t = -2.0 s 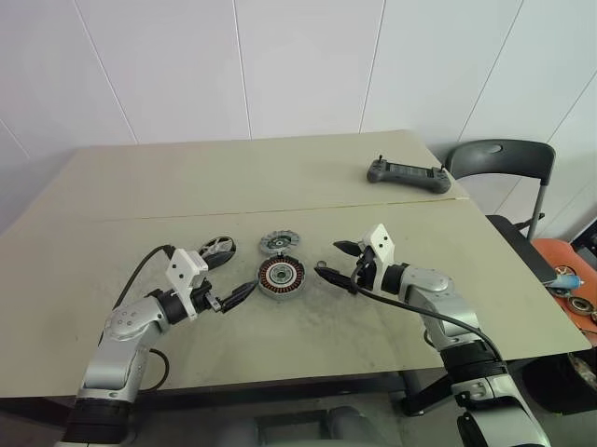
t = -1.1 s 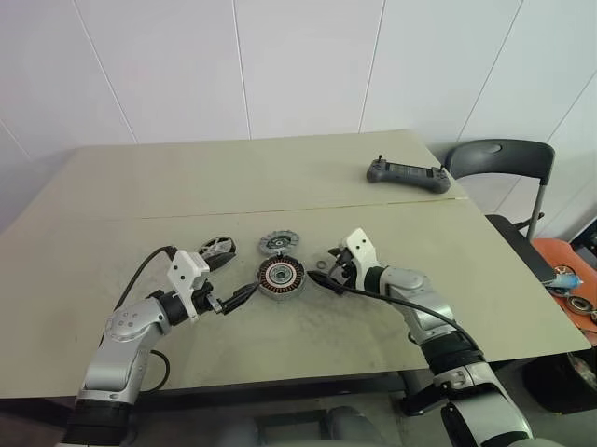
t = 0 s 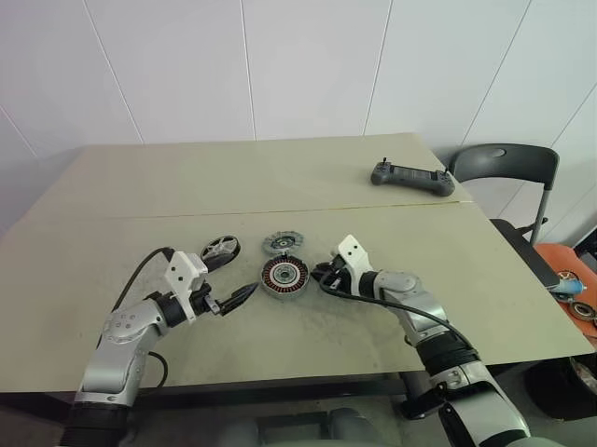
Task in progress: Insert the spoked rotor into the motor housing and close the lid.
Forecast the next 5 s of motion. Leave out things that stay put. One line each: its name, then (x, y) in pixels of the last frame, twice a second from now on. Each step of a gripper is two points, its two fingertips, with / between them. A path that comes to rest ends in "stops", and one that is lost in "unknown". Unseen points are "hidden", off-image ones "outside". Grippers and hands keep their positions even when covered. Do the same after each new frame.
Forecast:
small metal ring: (323, 267) (309, 236) (278, 273) stops
left gripper: (233, 254)/(258, 283) (231, 251)/(257, 281) (219, 247)/(245, 273) (218, 247)/(244, 273) (217, 248)/(243, 275) (216, 249)/(243, 276) (217, 251)/(244, 277) (217, 252)/(244, 279) (214, 253)/(239, 278) (199, 251)/(211, 272) (184, 250)/(184, 267)
right gripper: (317, 265)/(311, 274) (309, 228)/(303, 236) (279, 267)/(272, 275) (276, 266)/(271, 274) (276, 267)/(271, 275) (275, 267)/(270, 275) (275, 266)/(270, 274) (275, 264)/(270, 274) (278, 258)/(272, 271) (285, 245)/(282, 254) (292, 232)/(293, 238)

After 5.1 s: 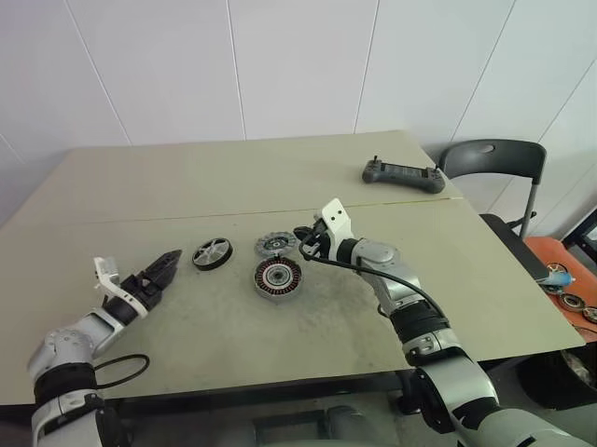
small metal ring: (278, 275) (276, 275) (262, 273) (273, 273) (284, 272) (282, 271) (283, 271) hidden hidden hidden hidden
spoked rotor: (212, 254) (211, 256) (200, 258) (211, 251) (227, 247) (221, 243) (227, 235) (252, 246) (276, 256) (282, 258) (280, 260)
motor housing with copper coils: (278, 278) (276, 279) (262, 277) (273, 276) (284, 275) stops
round grey motor lid: (276, 244) (275, 244) (261, 244) (273, 242) (284, 240) stops
left gripper: (181, 250)/(178, 265) (199, 261)/(197, 270) (183, 256)/(182, 272) (192, 237)/(198, 262) (237, 234)/(236, 257) (227, 232)/(227, 249) (232, 231)/(231, 242) (256, 243)/(255, 253) (281, 255)/(279, 264) (286, 258)/(283, 267) (288, 259)/(285, 269)
right gripper: (294, 229)/(295, 235) (294, 230)/(295, 235) (294, 232)/(295, 237) (289, 232)/(290, 240) (285, 233)/(287, 249) (289, 232)/(290, 249) (292, 233)/(293, 250) (301, 240)/(301, 250) (311, 246)/(310, 250) stops

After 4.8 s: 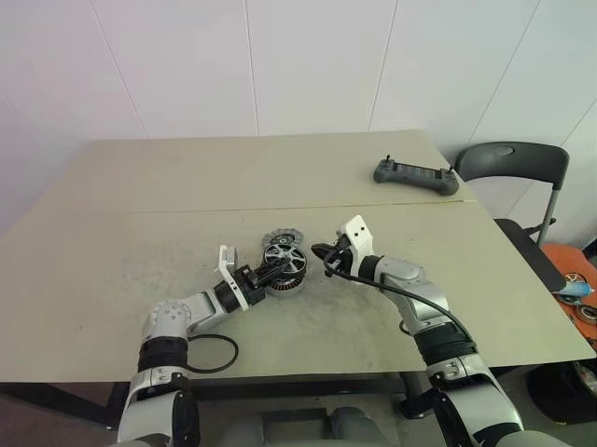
spoked rotor: (285, 261) (273, 258) (274, 258) (273, 251) (268, 257) (272, 263) (276, 267) (278, 269) (274, 275) (276, 276) (278, 278)
round grey motor lid: (283, 240) (286, 245) (291, 248) (288, 249) (287, 247) (287, 247) (287, 247) (287, 248) (288, 248) (292, 248) (295, 248)
left gripper: (289, 260)/(285, 270) (285, 257)/(284, 268) (287, 261)/(284, 270) (284, 261)/(282, 270) (277, 267)/(274, 277) (280, 273)/(277, 283) (283, 277)/(280, 286) (281, 272)/(279, 289) (278, 285)/(275, 299) (280, 286)/(276, 298) (281, 289)/(279, 295)

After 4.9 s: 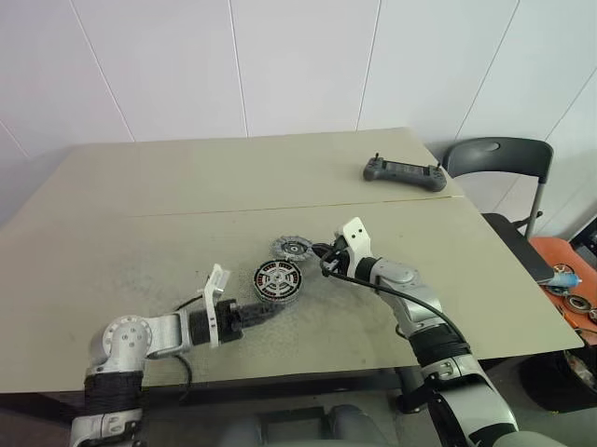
spoked rotor: (277, 279) (283, 275) (282, 274) (283, 274) (279, 274) (275, 275) (273, 275) (274, 275) (274, 275) (276, 267) (276, 265)
motor housing with copper coils: (277, 282) (283, 278) (282, 277) (283, 277) (279, 278) (275, 278) (273, 278) (274, 278) (274, 278) (276, 270) (276, 269)
round grey motor lid: (293, 248) (304, 247) (302, 246) (303, 247) (305, 250) (308, 254) (308, 255) (308, 255) (309, 256) (320, 278) (322, 283)
left gripper: (284, 304)/(282, 309) (270, 231)/(267, 237) (290, 268)/(288, 274) (295, 274)/(292, 278) (276, 271)/(274, 275) (257, 268)/(255, 272) (242, 265)/(241, 269) stops
right gripper: (312, 245)/(312, 250) (311, 246)/(310, 250) (311, 246)/(310, 250) (311, 246)/(310, 250) (305, 256)/(304, 261) (299, 266)/(298, 271) (293, 273)/(292, 281) (294, 277)/(292, 293) (294, 281)/(291, 299) (292, 279)/(289, 288) (283, 272)/(280, 283)

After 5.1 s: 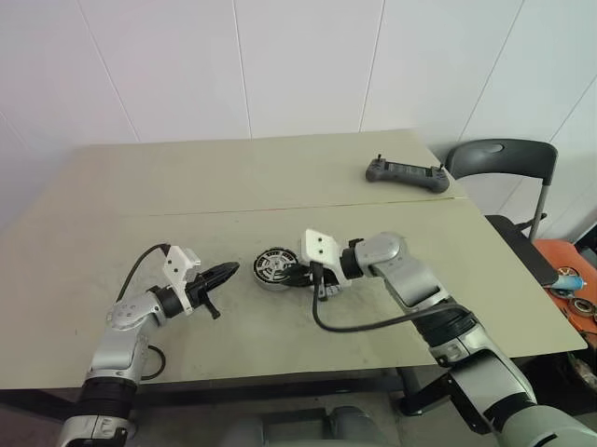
round grey motor lid: (322, 282) (320, 274) (320, 271) (321, 269) (323, 262) (320, 249) (307, 245) (294, 251) (286, 262) (279, 274) (278, 277)
left gripper: (239, 263)/(238, 266) (243, 268)/(243, 272) (246, 272)/(246, 275) (247, 274)/(246, 278) (248, 276)/(247, 280) (248, 276)/(247, 280) (246, 277)/(245, 281) stops
right gripper: (281, 271)/(278, 282) (293, 271)/(291, 278) (293, 282)/(299, 290) (300, 284)/(312, 296) (313, 261)/(317, 271) (312, 242)/(312, 252) (296, 237)/(296, 247) (281, 243)/(284, 252) (282, 256)/(279, 267) (274, 242)/(265, 263) (276, 242)/(263, 265)

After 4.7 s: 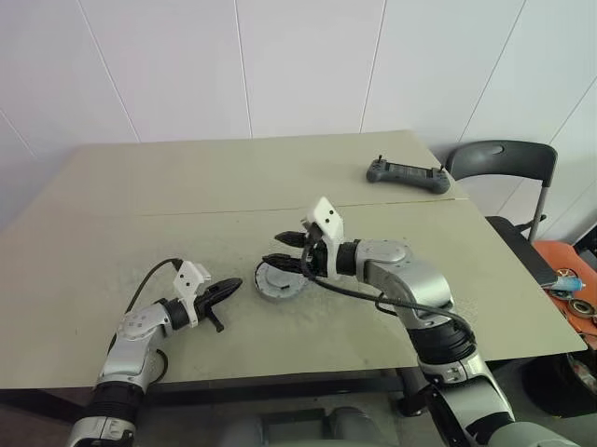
right gripper: (274, 237)/(262, 258) (278, 245)/(264, 270) (281, 254)/(266, 282) (282, 258)/(265, 288) (279, 256)/(262, 283) (275, 254)/(259, 277) stops

